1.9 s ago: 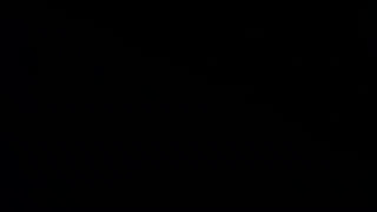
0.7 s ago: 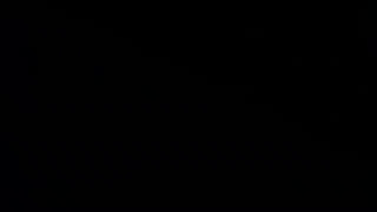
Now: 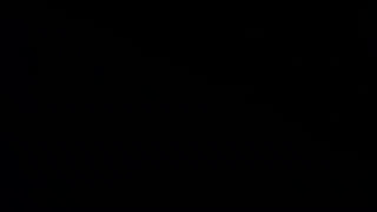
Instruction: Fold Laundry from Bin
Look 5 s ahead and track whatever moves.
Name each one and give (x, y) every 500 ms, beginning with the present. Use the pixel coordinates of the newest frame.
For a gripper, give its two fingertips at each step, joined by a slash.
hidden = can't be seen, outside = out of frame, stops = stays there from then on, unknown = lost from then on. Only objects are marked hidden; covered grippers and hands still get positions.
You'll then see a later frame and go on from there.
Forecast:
robot's left gripper: (99, 136)/(95, 138) (99, 136)/(95, 138) (100, 135)/(97, 137) (101, 134)/(97, 136) (103, 133)/(99, 135) (104, 132)/(101, 134) (105, 131)/(102, 134) (105, 132)/(102, 134) (106, 130)/(103, 133) (116, 126)/(113, 128) (128, 83)/(116, 79)
robot's right gripper: (264, 71)/(264, 71) (283, 116)/(278, 112) (274, 112)/(273, 112) (270, 85)/(269, 84) (275, 124)/(269, 117) (278, 101)/(277, 100) (283, 86)/(283, 85) (241, 94)/(242, 94) (230, 112)/(231, 112) (210, 105)/(213, 105) (211, 94)/(213, 96)

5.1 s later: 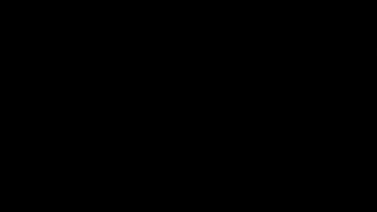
black garment: (188, 106) (188, 106) (188, 106) (188, 106) (188, 106) (183, 141) (184, 164) (186, 164) (186, 166) (186, 167) (196, 133)
robot's left gripper: (128, 70)/(118, 67) (97, 121)/(99, 126) (85, 129)/(89, 135) (110, 97)/(110, 101) (60, 39)/(23, 19) (22, 162)/outside (35, 108)/(10, 113) outside outside outside outside
robot's right gripper: (212, 95)/(215, 97) (211, 107)/(216, 105) (227, 141)/(232, 136) (218, 95)/(222, 94) (300, 34)/(276, 48) (261, 151)/(255, 142) (231, 114)/(231, 110) outside outside outside outside

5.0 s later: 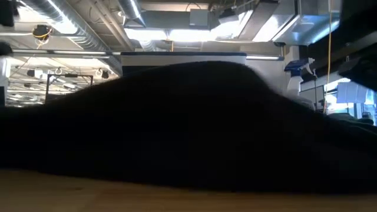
black garment: (196, 133) (194, 140) (194, 141) (194, 141) (194, 141) (198, 141) (204, 140) (204, 141) (200, 143) (188, 165) (188, 166)

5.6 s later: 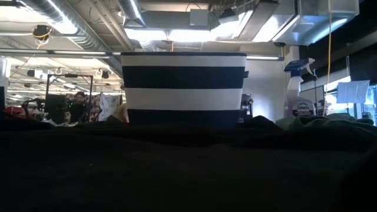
black garment: (188, 167) (188, 167) (192, 166) (191, 141) (189, 116) (188, 106) (188, 106) (186, 108) (184, 124) (184, 129) (179, 132)
robot's left gripper: outside outside outside outside outside outside outside outside (23, 53)/(23, 53) (24, 76)/(24, 76) (48, 73)/(48, 73)
robot's right gripper: outside outside outside outside outside outside outside outside (283, 48)/(283, 48) (296, 79)/(296, 79) (288, 88)/(288, 88)

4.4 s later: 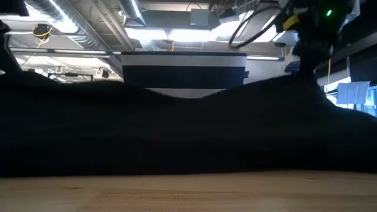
black garment: (185, 128) (179, 133) (179, 126) (182, 131) (191, 139) (192, 140) (190, 143) (189, 146) (189, 151) stops
robot's left gripper: (20, 77)/(20, 77) (45, 74)/(45, 74) (52, 71)/(52, 71) (52, 74)/(52, 75) (59, 64)/(62, 65) (69, 84)/(61, 77) outside outside outside (30, 126)/(10, 125) (13, 148)/outside
robot's right gripper: (298, 71)/(298, 71) (288, 89)/(288, 89) (287, 81)/(287, 81) (287, 97)/(287, 96) (276, 84)/(282, 79) (284, 61)/(289, 59) (334, 124)/(323, 123) outside (322, 41)/(309, 49) (261, 107)/(259, 98) (261, 95)/(265, 85)

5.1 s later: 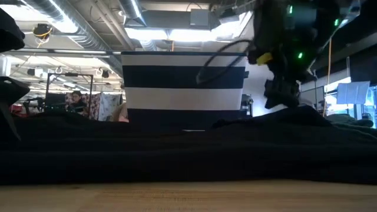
black garment: (188, 151) (188, 151) (187, 151) (186, 151) (187, 154) (188, 166) (188, 166) (188, 166) (188, 166) (185, 165) (183, 157)
robot's left gripper: (11, 149)/outside (18, 145)/outside (20, 143)/outside outside outside outside (27, 91)/outside outside outside outside outside
robot's right gripper: (267, 100)/(269, 90) (296, 101)/(288, 91) (276, 102)/(282, 94) (288, 75)/(283, 76) outside outside (302, 64)/(288, 77) (324, 116)/(300, 115) (287, 116)/(271, 115) (313, 170)/(289, 156) (297, 161)/(295, 160)

